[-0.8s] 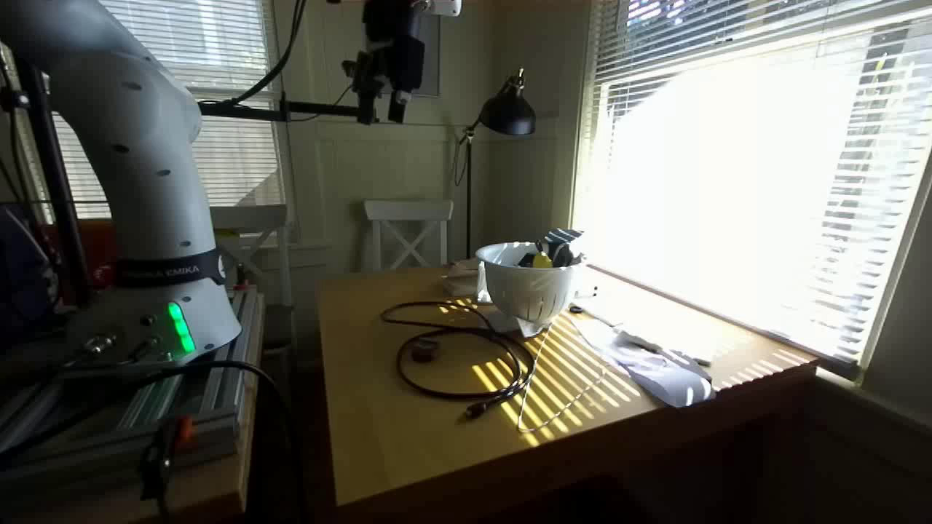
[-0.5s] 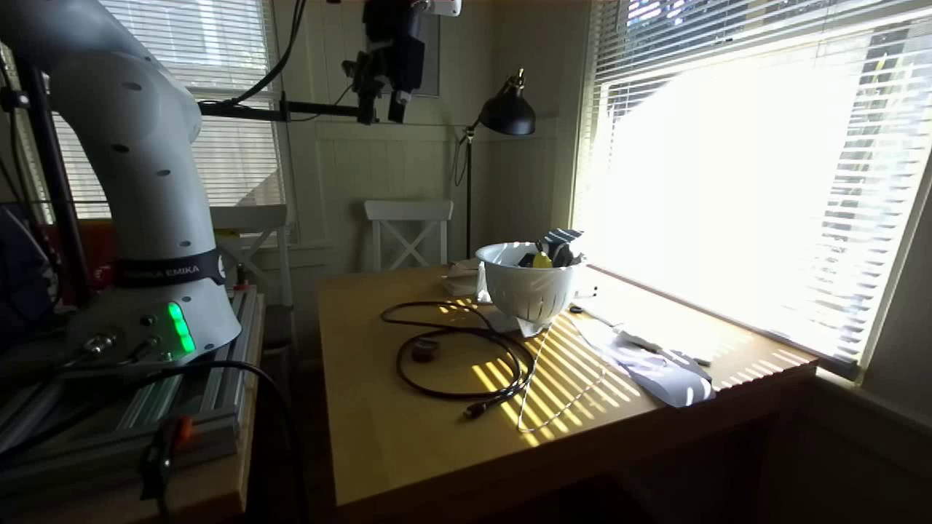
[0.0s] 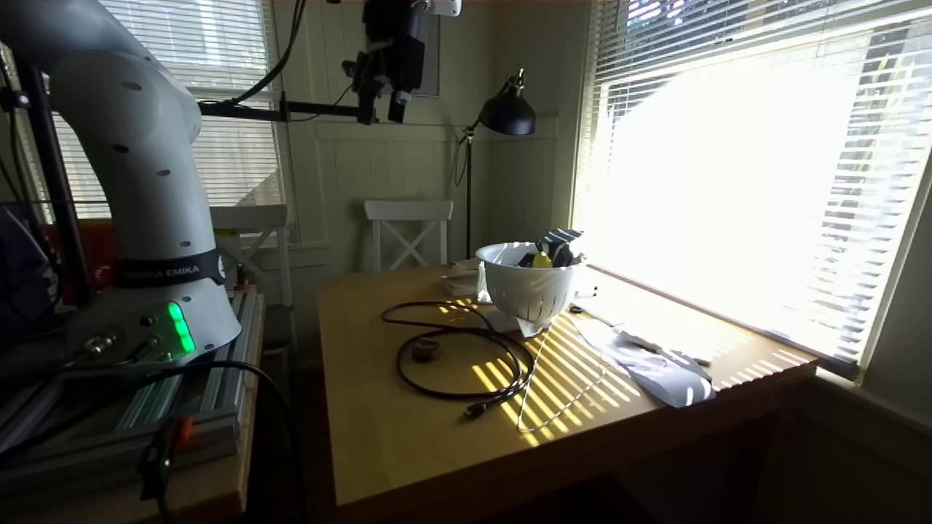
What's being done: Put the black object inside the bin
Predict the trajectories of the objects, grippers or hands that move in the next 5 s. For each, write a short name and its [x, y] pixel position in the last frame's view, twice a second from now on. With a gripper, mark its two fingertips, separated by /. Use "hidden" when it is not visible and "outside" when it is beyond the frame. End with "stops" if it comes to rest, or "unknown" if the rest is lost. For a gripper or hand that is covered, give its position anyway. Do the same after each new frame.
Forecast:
gripper: [396, 121]/[367, 124] [413, 167]/[376, 166] [424, 233]/[384, 227] [438, 242]/[397, 238] [435, 283]/[396, 280] [435, 329]/[398, 320] [430, 350]/[393, 337] [441, 347]/[405, 335] [452, 347]/[416, 337] [442, 356]/[412, 347] [444, 354]/[422, 348]

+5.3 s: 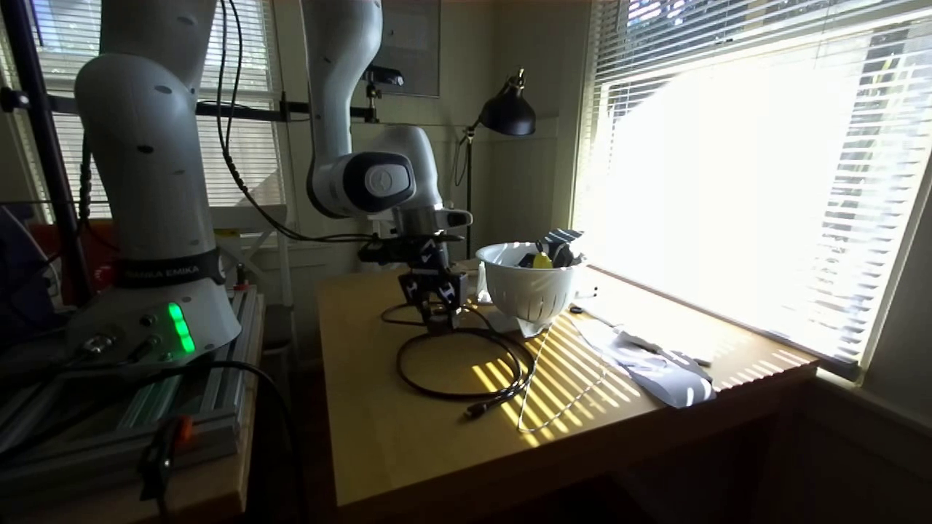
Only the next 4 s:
black tape roll: [438, 325] [475, 259] [473, 214] [476, 204] [477, 200] [485, 193] [489, 195] hidden hidden
gripper: [453, 327]/[430, 324] [493, 259]/[469, 262] [488, 214]/[466, 215] [488, 209]/[466, 208] [490, 202]/[469, 200] [498, 197]/[477, 194] [502, 201]/[481, 196] [518, 203]/[490, 196] [508, 214]/[478, 204]

